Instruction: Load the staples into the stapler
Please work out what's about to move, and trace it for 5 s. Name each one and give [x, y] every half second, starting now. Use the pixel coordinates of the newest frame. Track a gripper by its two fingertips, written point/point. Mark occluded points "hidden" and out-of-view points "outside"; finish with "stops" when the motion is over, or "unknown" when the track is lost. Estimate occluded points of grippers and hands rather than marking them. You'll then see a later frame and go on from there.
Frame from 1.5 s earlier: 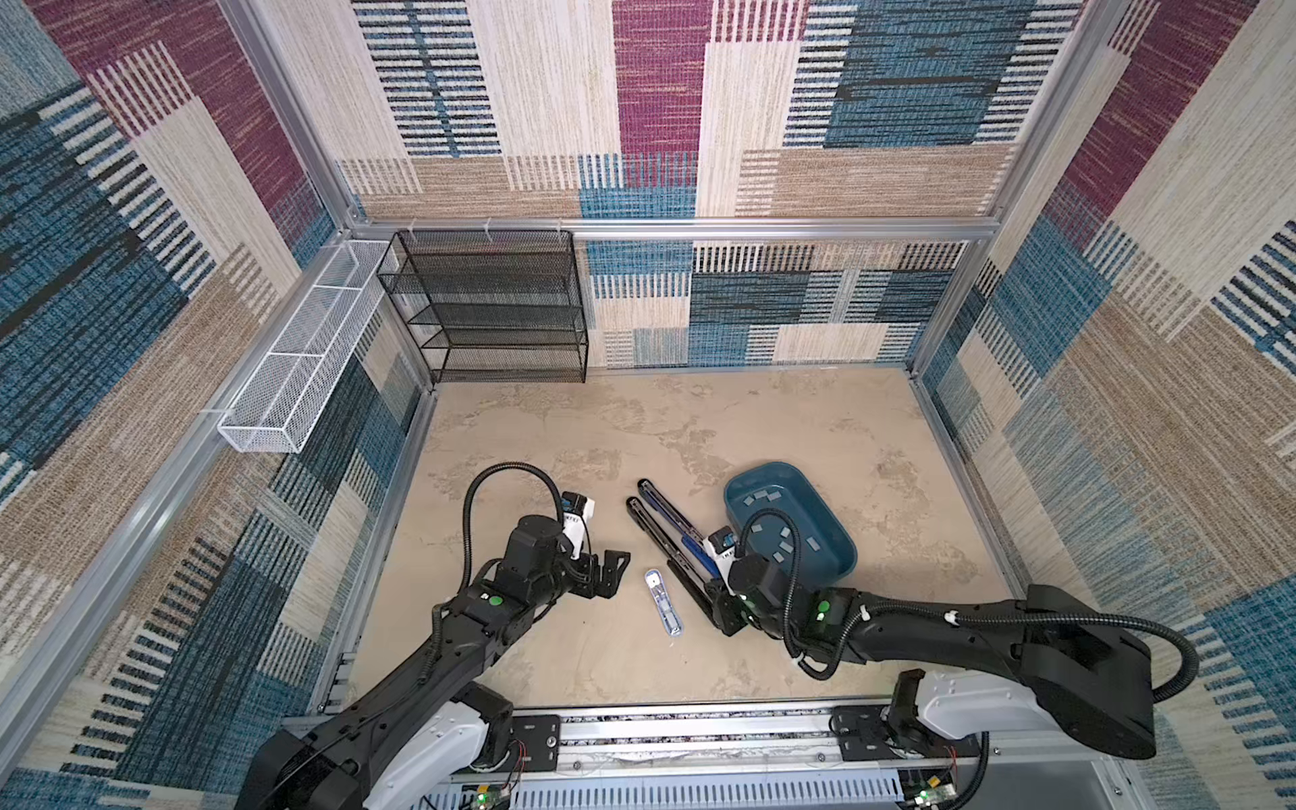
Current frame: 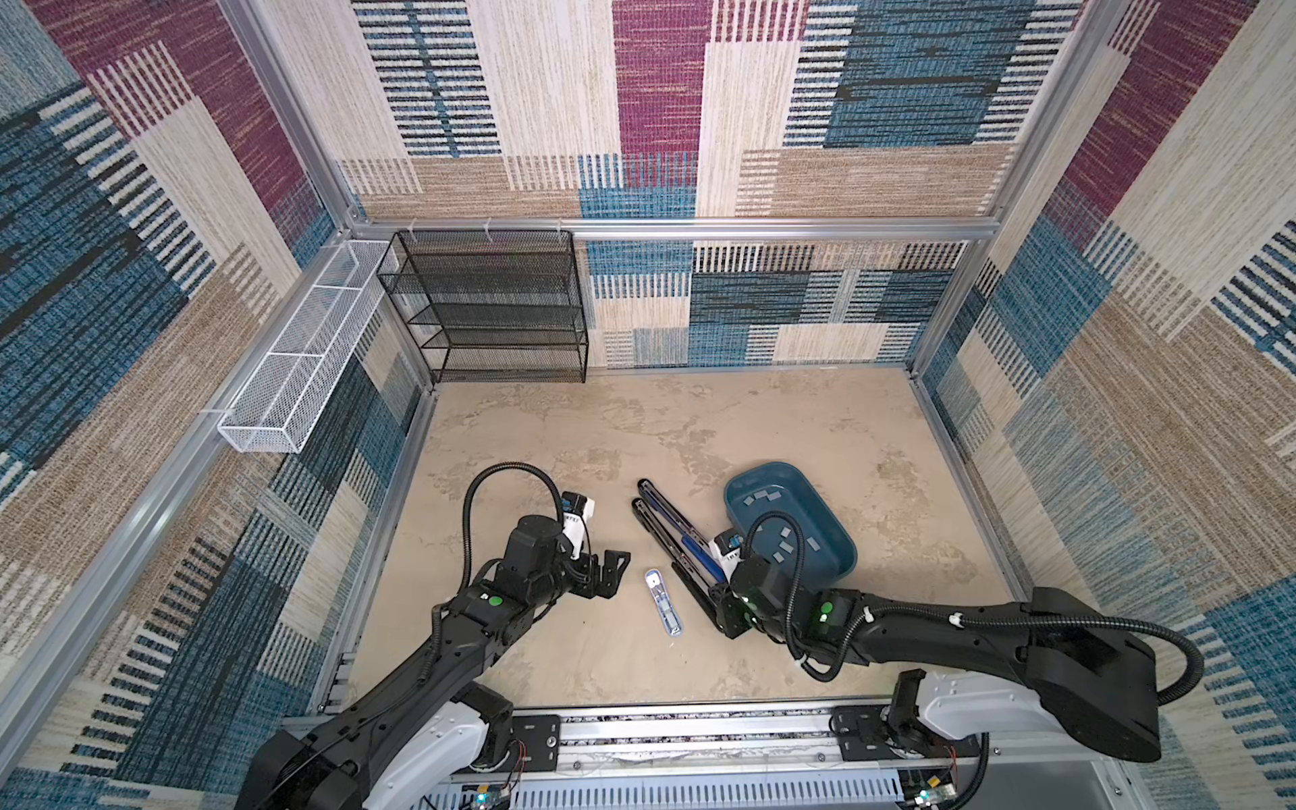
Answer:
robot's right gripper: [710, 593]/[715, 590] [714, 597]/[720, 594] [714, 603]/[729, 596] [719, 564]/[735, 559] [785, 504]/[799, 506] [772, 486]/[791, 490] [771, 493]/[792, 497] [777, 501]/[799, 506] [769, 497]/[794, 501] [786, 504]/[799, 506] [772, 491]/[791, 495]

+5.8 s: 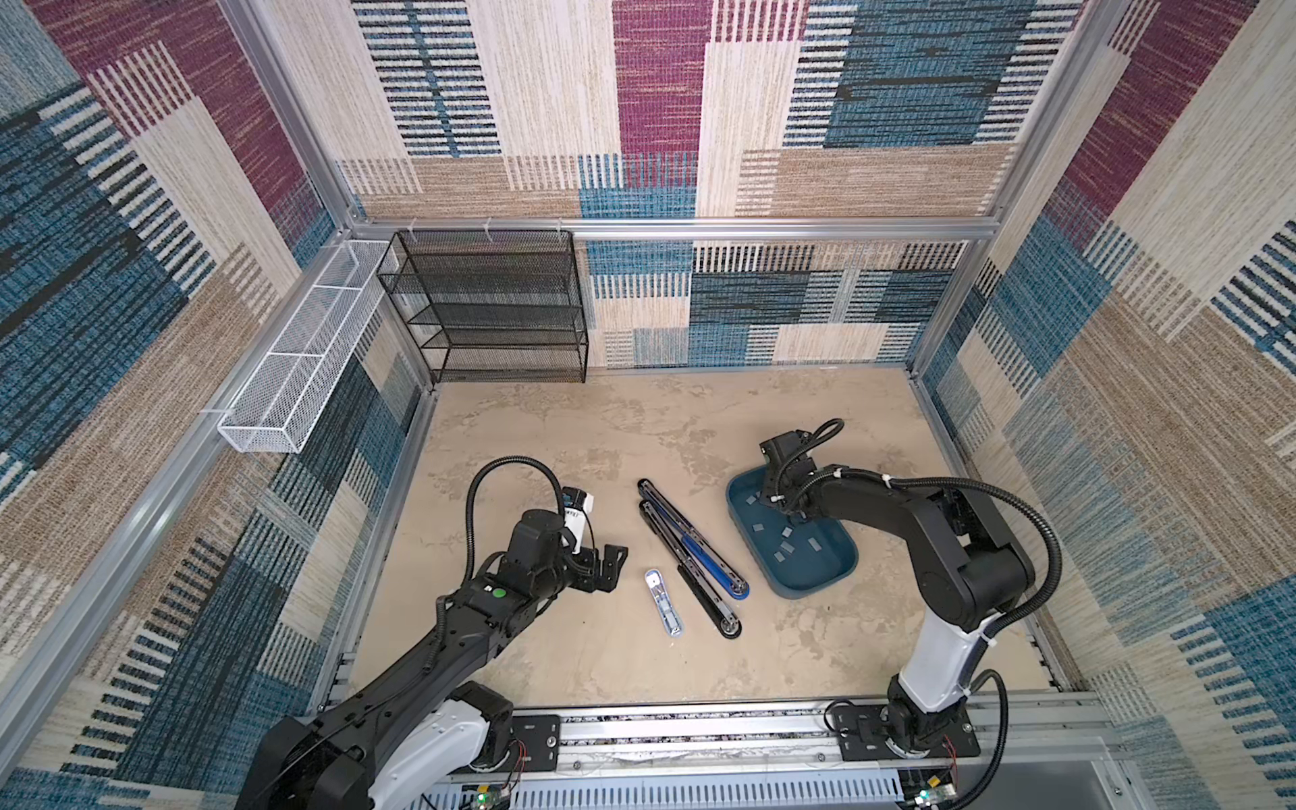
robot's right gripper: [775, 490]/[792, 495] [777, 487]/[786, 490] [775, 485]/[785, 487] [770, 484]/[783, 486] [772, 483]/[779, 484] [779, 485]/[785, 486] [769, 501]/[775, 501] [728, 539]/[733, 537] [723, 560]/[729, 557] stops

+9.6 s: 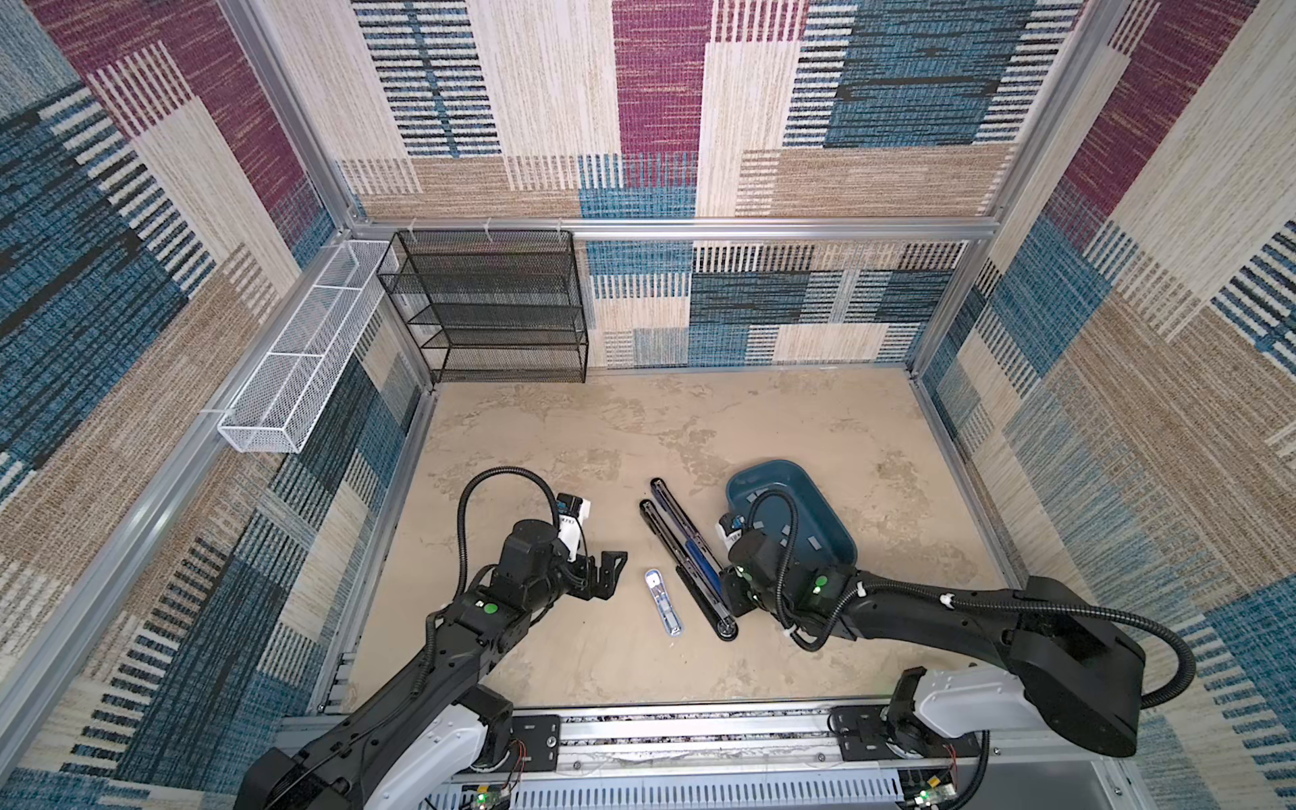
robot's left gripper: [579, 544]/[625, 556] [579, 544]/[625, 556] [570, 537]/[618, 546] [578, 558]/[621, 566] [598, 566]/[636, 576] [618, 567]/[654, 577] [630, 570]/[664, 579] [636, 568]/[667, 577] [645, 570]/[670, 579] [656, 591]/[673, 603] [656, 595]/[672, 608]
robot's right gripper: [720, 576]/[728, 572] [720, 576]/[733, 570] [697, 570]/[713, 561] [662, 630]/[678, 618] [688, 640]/[705, 629] [690, 636]/[709, 623] [672, 634]/[686, 624] stops

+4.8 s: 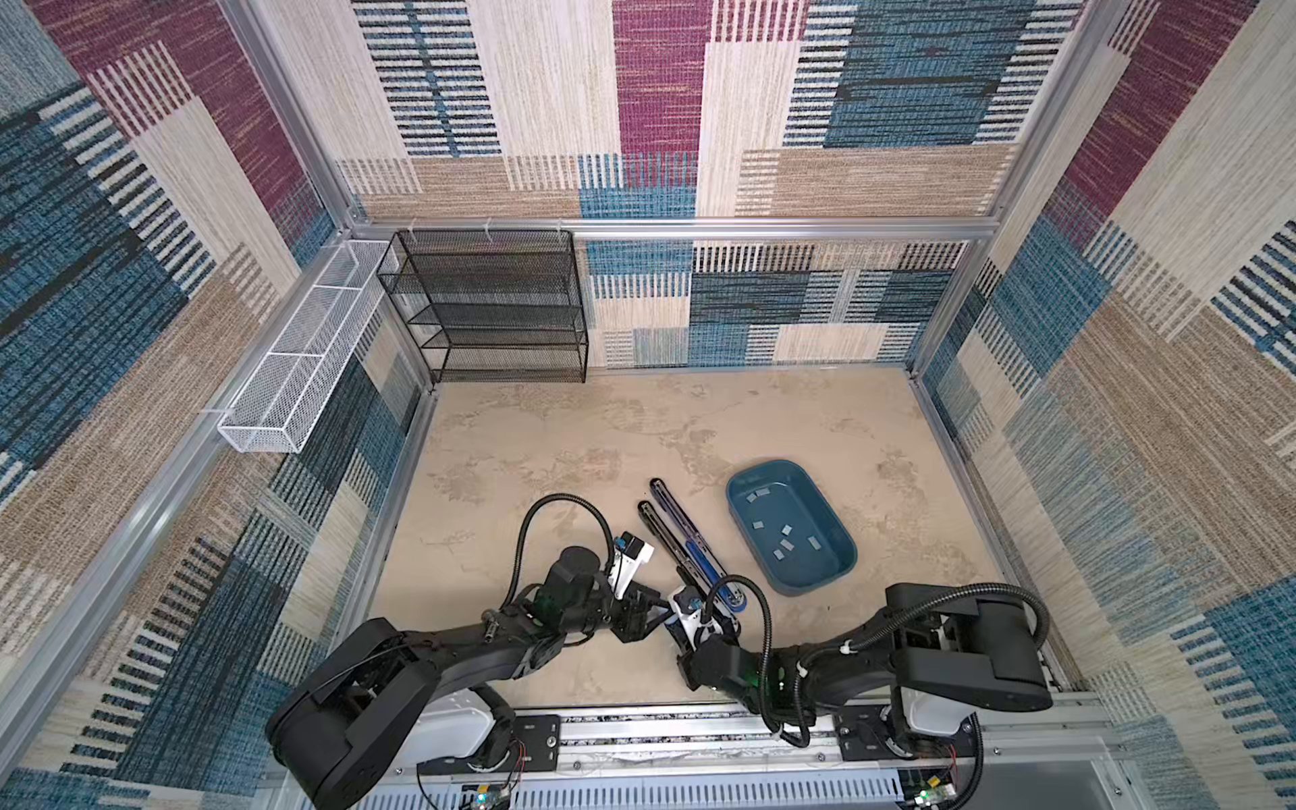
robot's left gripper: [659, 597]/[675, 610] [649, 589]/[666, 603] [648, 590]/[666, 604] [648, 592]/[666, 605] [649, 592]/[665, 605] [652, 591]/[667, 604] [654, 590]/[669, 602] [653, 586]/[667, 599] [642, 579]/[662, 593] [615, 567]/[642, 579] [623, 582]/[648, 596]
robot's right gripper: [670, 627]/[676, 623] [667, 630]/[679, 618] [664, 620]/[672, 613] [669, 625]/[675, 620] [666, 620]/[673, 614] [662, 618]/[668, 614] [662, 616]/[666, 612] [663, 613]/[666, 611] [656, 617]/[664, 611] stops

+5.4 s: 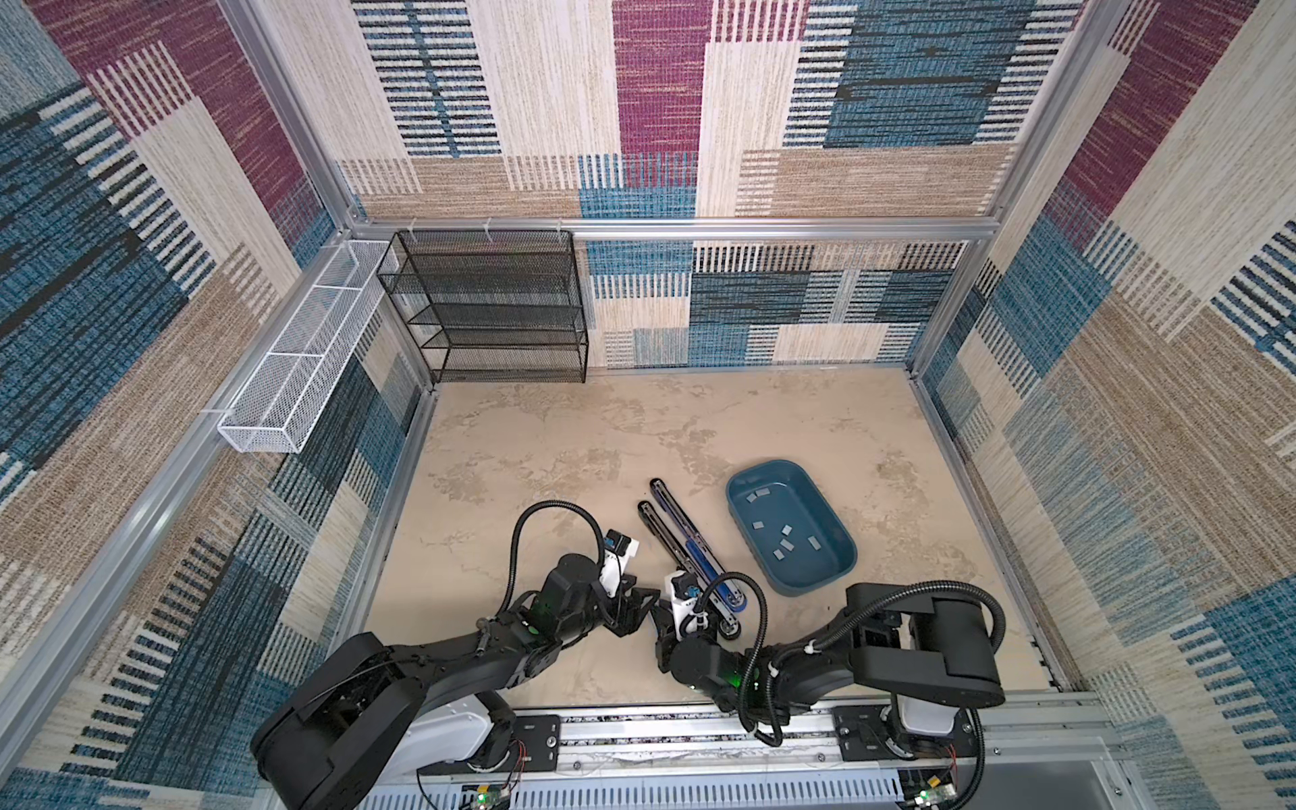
long black stapler: [688, 571] [688, 571] [688, 571] [687, 570] [685, 569] [671, 569] [665, 571] stops
robot's left gripper: [636, 581]/[659, 596] [616, 561]/[654, 578] [599, 551]/[647, 559] [605, 554]/[652, 559] [613, 557]/[659, 562] [614, 552]/[660, 550] [620, 552]/[662, 539] [631, 537]/[670, 521] [629, 521]/[659, 505] [629, 525]/[655, 510] [627, 524]/[649, 515]
robot's right gripper: [653, 610]/[661, 607] [645, 604]/[668, 591] [709, 601]/[741, 589] [708, 615]/[734, 603] [699, 606]/[711, 600] [688, 603]/[695, 599] stops

